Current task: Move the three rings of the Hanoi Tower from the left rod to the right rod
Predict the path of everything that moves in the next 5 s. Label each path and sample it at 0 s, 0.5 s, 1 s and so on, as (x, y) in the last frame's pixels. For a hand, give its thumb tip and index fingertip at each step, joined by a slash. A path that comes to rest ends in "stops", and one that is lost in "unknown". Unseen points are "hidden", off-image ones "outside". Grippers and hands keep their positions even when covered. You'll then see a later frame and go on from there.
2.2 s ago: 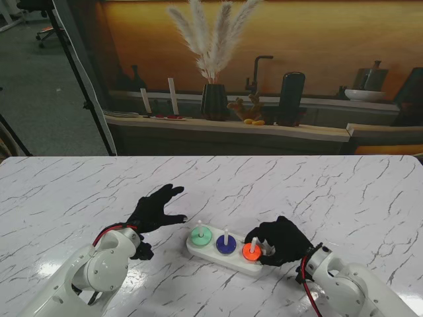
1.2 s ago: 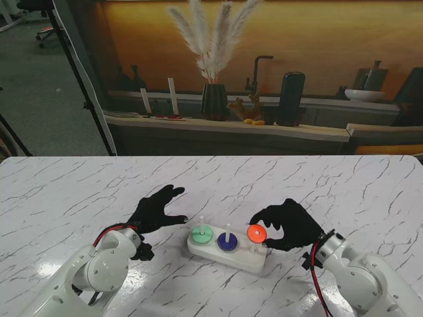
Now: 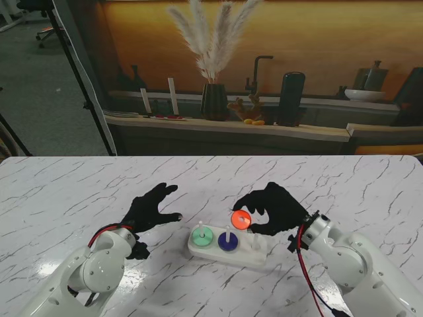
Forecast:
orange ring: (241, 220) (234, 221) (230, 223) (229, 227) (229, 230) (228, 234) (228, 236) stops
left hand: (181, 217)/(177, 188) (176, 214)/(171, 185) (170, 211)/(165, 182) (169, 210)/(164, 181) (169, 209)/(163, 181) (170, 211)/(166, 183) (178, 219)/(175, 190) (185, 226)/(185, 197) (190, 235)/(193, 206) (196, 246)/(201, 215) (200, 253)/(207, 222)
right hand: (249, 228)/(233, 209) (242, 229)/(226, 210) (239, 231)/(223, 214) (238, 234)/(222, 217) (239, 239)/(221, 220) (247, 246)/(225, 219) (257, 232)/(240, 202) (268, 219)/(256, 185) (276, 211)/(267, 177) (283, 204)/(278, 171) (289, 199)/(286, 167)

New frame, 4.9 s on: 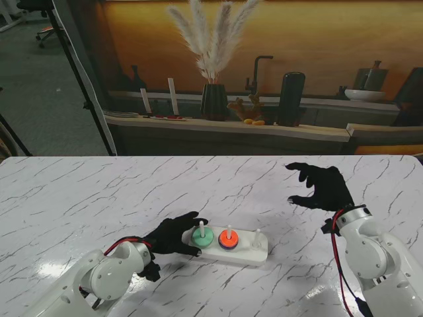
mint green ring: (202, 236) (202, 236) (202, 236) (203, 236) (202, 234) (201, 230) (201, 224) (201, 218) (201, 214) (204, 210) (216, 209)
left hand: (200, 253)/(207, 222) (200, 252)/(207, 222) (200, 251)/(207, 223) (201, 250)/(208, 223) (200, 247)/(207, 222) (199, 243)/(206, 217) (199, 237)/(206, 211) (199, 232)/(206, 205) (199, 227)/(207, 200) (201, 224)/(209, 196) (212, 223)/(221, 195)
right hand: (289, 199)/(286, 166) (289, 199)/(286, 167) (289, 199)/(287, 168) (289, 199)/(287, 168) (289, 199)/(287, 169) (289, 201)/(287, 171) (288, 204)/(286, 175) (288, 207)/(286, 178) (288, 208)/(286, 180) (288, 210)/(286, 181) (292, 211)/(292, 184)

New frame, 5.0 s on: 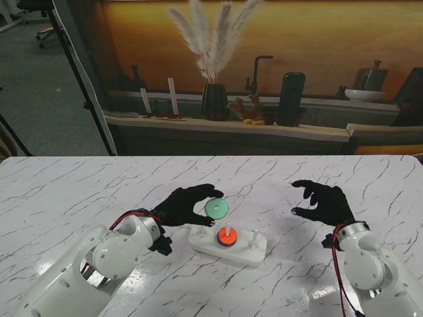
mint green ring: (217, 209) (233, 209) (244, 215) (253, 220) (253, 224) (255, 227) (256, 229) stops
left hand: (213, 223)/(222, 195) (229, 223)/(239, 196) (239, 229)/(251, 202) (248, 234)/(259, 207) (249, 238)/(260, 212) (250, 241)/(262, 215) (251, 242)/(263, 216) (251, 243)/(263, 218) (250, 245)/(263, 219) (248, 245)/(261, 215) (249, 244)/(261, 211)
right hand: (292, 211)/(292, 184) (295, 212)/(296, 186) (298, 213)/(299, 188) (300, 214)/(301, 189) stops

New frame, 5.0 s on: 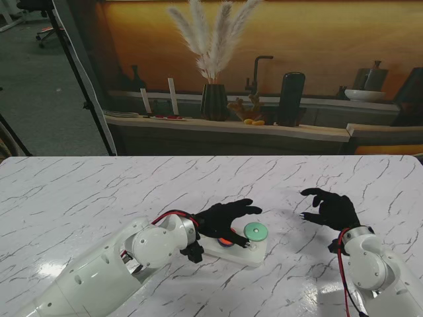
mint green ring: (256, 232) (254, 242) stops
left hand: (249, 244)/(261, 211) (247, 244)/(260, 209) (243, 238)/(255, 203) (228, 238)/(240, 204) (217, 241)/(227, 207) (220, 244)/(233, 211) (222, 246)/(237, 214) (223, 248)/(239, 217) (222, 248)/(239, 219) stops

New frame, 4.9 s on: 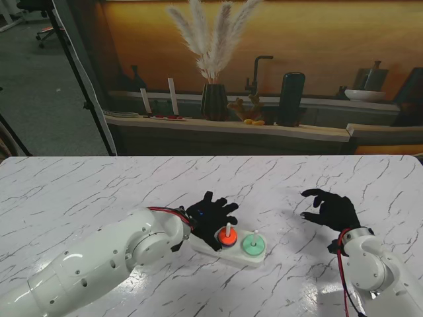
orange ring: (227, 236) (227, 236) (229, 235) (231, 234) (232, 232) (232, 229) (232, 225) (233, 221) (233, 220) (233, 220) (232, 228)
left hand: (220, 249)/(237, 222) (221, 246)/(239, 222) (222, 244)/(239, 223) (224, 242)/(239, 222) (224, 241)/(238, 221) (226, 238)/(238, 218) (226, 234)/(236, 214) (227, 230)/(235, 209) (224, 225)/(231, 205) (225, 226)/(232, 206) (226, 234)/(234, 214)

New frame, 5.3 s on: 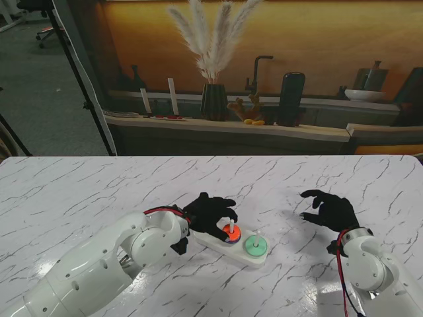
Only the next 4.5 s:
orange ring: (231, 232) (231, 234) (231, 234) (232, 234) (232, 236) (232, 236) (231, 235) (232, 228) (231, 223) (231, 219)
left hand: (227, 239)/(236, 220) (227, 246)/(243, 220) (223, 243)/(245, 219) (223, 242)/(242, 223) (223, 243)/(240, 225) (225, 245)/(240, 226) (226, 244)/(239, 225) (227, 239)/(239, 219) (227, 233)/(238, 212) (225, 230)/(237, 209)

